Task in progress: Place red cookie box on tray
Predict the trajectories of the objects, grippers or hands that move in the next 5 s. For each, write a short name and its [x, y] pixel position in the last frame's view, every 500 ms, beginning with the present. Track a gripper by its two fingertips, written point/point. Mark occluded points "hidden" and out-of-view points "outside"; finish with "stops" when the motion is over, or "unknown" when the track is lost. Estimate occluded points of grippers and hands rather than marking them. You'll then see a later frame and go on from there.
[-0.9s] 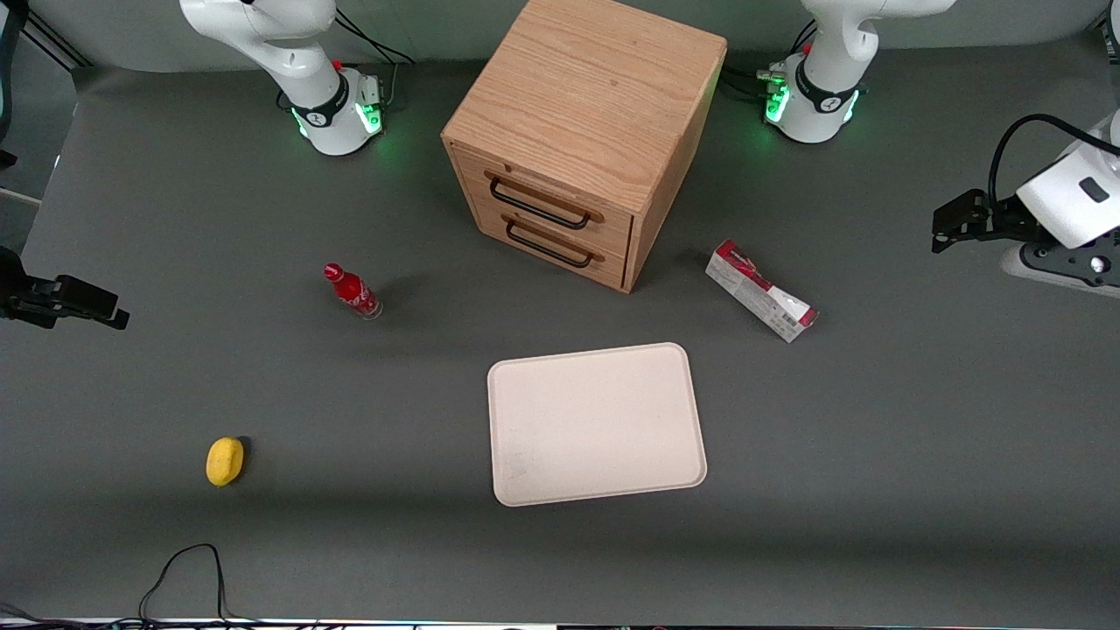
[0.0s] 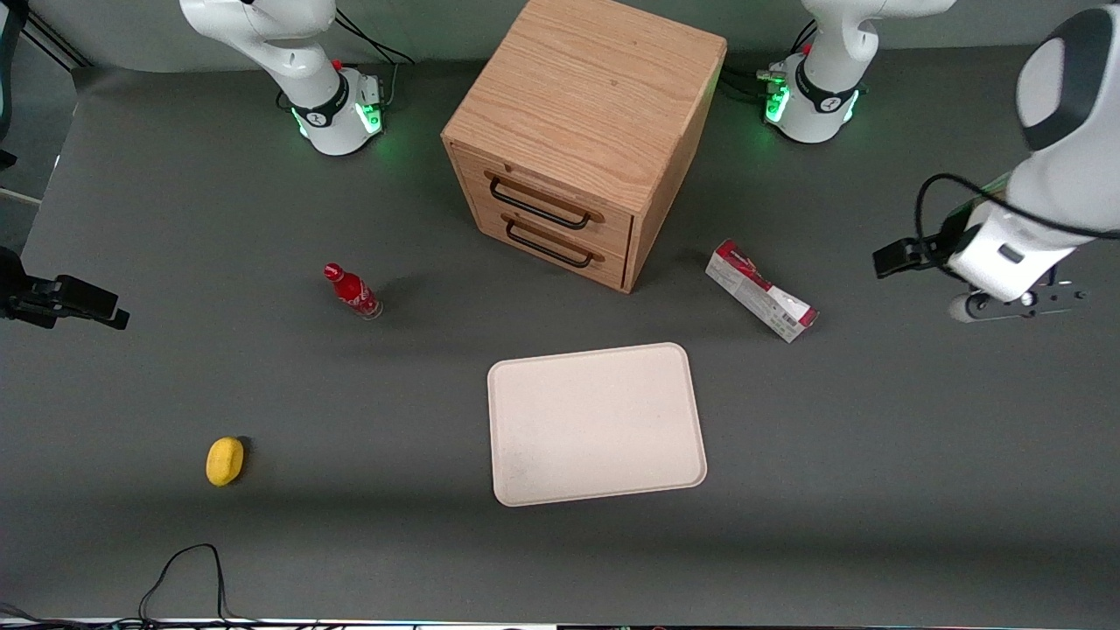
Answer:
red cookie box: [761, 290] [761, 290] [761, 290] [761, 290] [760, 295] [816, 313] [855, 320] [770, 360] [712, 403] [682, 413] [676, 411]
gripper: [879, 272]/[944, 262] [791, 301]/[829, 265] [769, 309]/[796, 273] [752, 311]/[773, 282] [758, 296]/[760, 294] [807, 325]/[808, 324] [862, 315]/[865, 314] [761, 363]/[764, 363] [704, 408]/[706, 408] [676, 418]/[678, 418] [668, 417]/[684, 414]

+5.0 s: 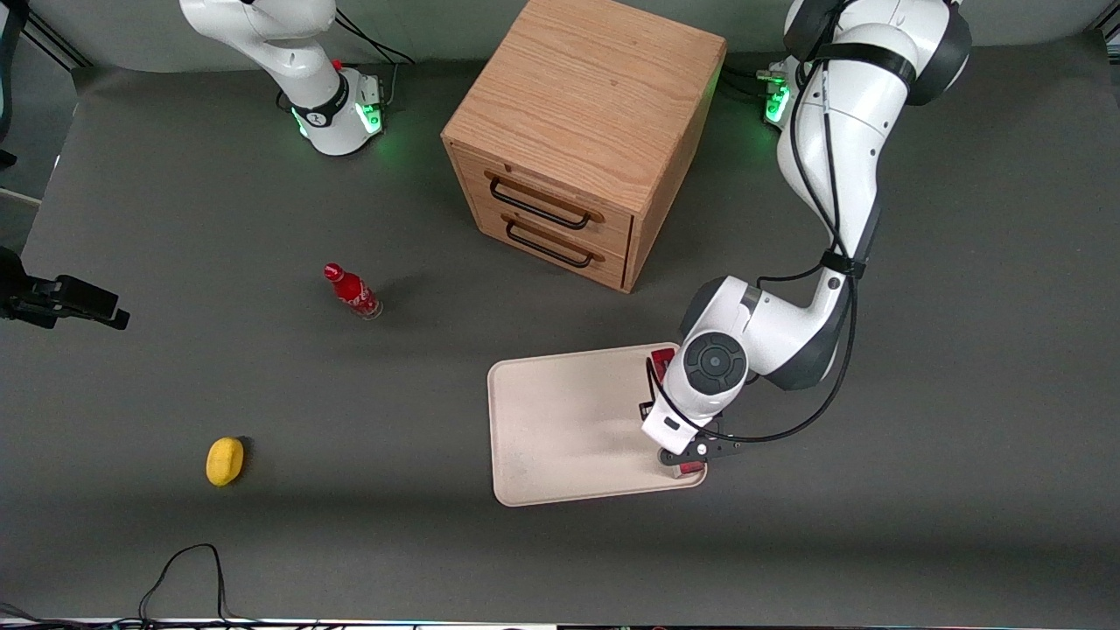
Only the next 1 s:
gripper: [668, 417]/[685, 414] [714, 425]/[769, 409] [881, 311]/[950, 298]

